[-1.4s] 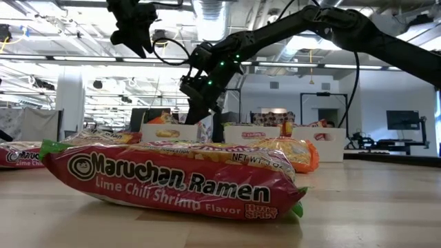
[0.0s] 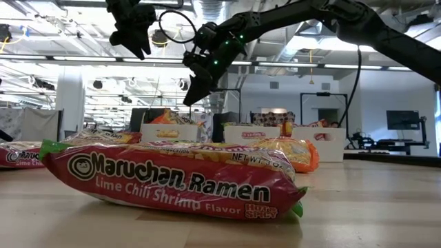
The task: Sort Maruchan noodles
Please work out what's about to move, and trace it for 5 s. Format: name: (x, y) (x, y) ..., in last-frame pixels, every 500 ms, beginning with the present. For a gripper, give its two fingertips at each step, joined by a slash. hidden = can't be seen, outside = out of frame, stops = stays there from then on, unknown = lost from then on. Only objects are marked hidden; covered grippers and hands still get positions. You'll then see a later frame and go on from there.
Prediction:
orange ramen packet: (171, 128) (171, 128) (171, 128) (171, 129) (174, 126) (175, 119) (176, 114) (182, 121) (183, 127) stops
white plastic bin: (170, 141) (170, 141) (170, 141) (170, 141) (170, 141) (170, 141) (171, 141) (185, 141) stops
robot's left gripper: (144, 59)/(149, 54) (144, 59)/(149, 54) (144, 59)/(149, 54) (143, 59)/(148, 55) (143, 59)/(148, 55) (143, 59)/(148, 55) (143, 59)/(149, 55) (142, 60)/(147, 55) (140, 60)/(145, 56) (132, 64)/(136, 59) (157, 104)/(163, 97)
robot's right gripper: (184, 103)/(187, 104) (181, 103)/(185, 105) (181, 116)/(185, 117) (182, 126)/(185, 125) (184, 121)/(185, 121) (185, 105)/(185, 104) (187, 105)/(187, 105) (189, 111)/(189, 111) (193, 111)/(192, 107) (208, 93)/(208, 89) (229, 42)/(231, 40)

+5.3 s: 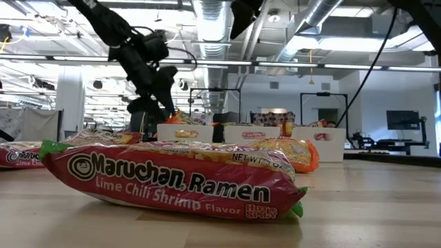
orange ramen packet: (184, 129) (184, 135) (184, 137) (184, 136) (184, 136) (183, 136) (177, 137) (172, 138) stops
white plastic bin: (185, 141) (185, 141) (186, 141) (187, 141) (187, 141) (185, 141) (178, 141) (173, 141) stops
robot's left gripper: (166, 120)/(173, 113) (170, 138)/(178, 132) (168, 138)/(176, 131) (173, 112)/(180, 102) (185, 114)/(191, 105) (178, 133)/(185, 126) (158, 139)/(166, 135) (160, 121)/(167, 116) (157, 65)/(162, 55) (140, 59)/(144, 50) (138, 61)/(141, 53)
robot's right gripper: (231, 40)/(233, 38) (233, 43)/(235, 42) (234, 44)/(236, 43) (234, 44)/(236, 43) (234, 44)/(236, 43) (234, 44)/(236, 43) (234, 44)/(236, 43) (234, 44)/(236, 43) (256, 48)/(259, 49) (283, 37)/(286, 41) (390, 52)/(395, 56)

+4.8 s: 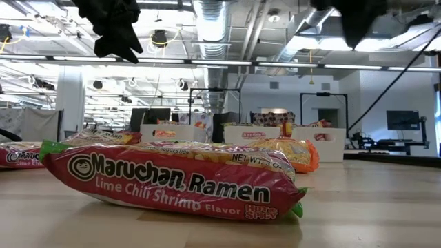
red and yellow ramen packet: hidden hidden hidden hidden hidden hidden (396, 118) (348, 98) (316, 96) (315, 115) (308, 131)
robot's right gripper: (350, 49)/(355, 51) outside outside outside outside outside outside (346, 76)/(346, 76) (317, 74)/(317, 74) (314, 101)/(314, 101) (308, 118)/(308, 118)

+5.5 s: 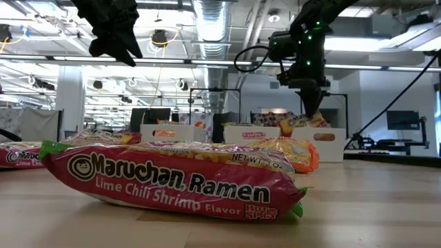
pink lime chili shrimp ramen packet: (174, 179) (174, 179) (174, 179) (174, 179) (174, 179) (174, 179) (174, 179) (174, 179) (178, 180) (182, 180) (182, 178)
robot's left gripper: (135, 65)/(141, 58) (135, 65)/(141, 58) (121, 76)/(128, 71) (109, 73)/(117, 61) (65, 70)/(76, 59) (127, 51)/(130, 33) (158, 61)/(156, 38) (177, 91)/(171, 65) (192, 131)/(187, 107) (185, 169)/(179, 147) (174, 172)/(171, 163)
robot's right gripper: (308, 119)/(311, 118) (308, 106)/(312, 105) (298, 94)/(301, 94) (295, 94)/(298, 94) (292, 93)/(296, 94) (291, 90)/(295, 91) (305, 70)/(311, 77) (328, 44)/(333, 55) (327, 32)/(332, 47) (323, 31)/(327, 46) (321, 32)/(326, 47)

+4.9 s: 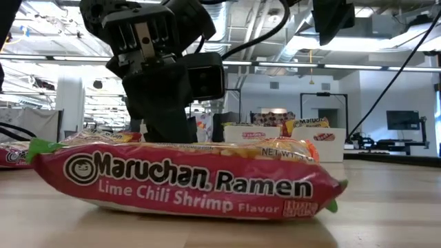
pink lime chili shrimp ramen packet: (185, 179) (170, 172) (156, 155) (180, 130) (203, 105) (216, 94) (209, 100) (209, 100) (212, 98) (212, 98) (238, 103)
robot's left gripper: (176, 177)/(172, 161) (179, 153)/(179, 153) (170, 122)/(170, 122) (190, 82)/(190, 82) (204, 68)/(204, 68) (201, 79)/(201, 79) (198, 84)/(198, 84) (198, 84)/(198, 84) (203, 81)/(203, 81) (203, 81)/(203, 80) (209, 68)/(212, 64)
robot's right gripper: (321, 32)/(326, 47) (319, 32)/(325, 47) (313, 28)/(318, 42) (300, 7)/(304, 23) (277, 25)/(279, 36) (248, 46)/(248, 55) (230, 66)/(229, 75) (222, 74)/(222, 83) (221, 82)/(222, 89) (222, 83)/(222, 85) (240, 88)/(240, 89)

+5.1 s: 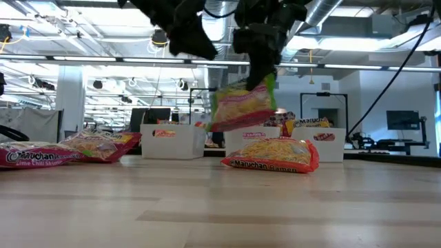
pink lime chili shrimp ramen packet: (243, 104) (249, 96) (251, 112) (248, 120) (249, 129) (250, 134) stops
robot's left gripper: (212, 59)/(215, 55) (214, 36)/(218, 32) (204, 49)/(209, 47) (198, 56)/(203, 54) (193, 62)/(197, 60) (186, 68)/(189, 66) (167, 77)/(172, 74) (142, 67)/(146, 63) (128, 74)/(130, 73) (119, 85)/(118, 79) (120, 103)/(121, 97)
robot's right gripper: (246, 90)/(247, 91) (253, 85)/(253, 85) (255, 104)/(255, 104) (250, 112)/(250, 112) (253, 126)/(253, 126) (260, 126)/(259, 124) (261, 103)/(262, 103) (281, 100)/(283, 102) (283, 94)/(286, 97) (281, 85)/(284, 89) (266, 83)/(270, 88)

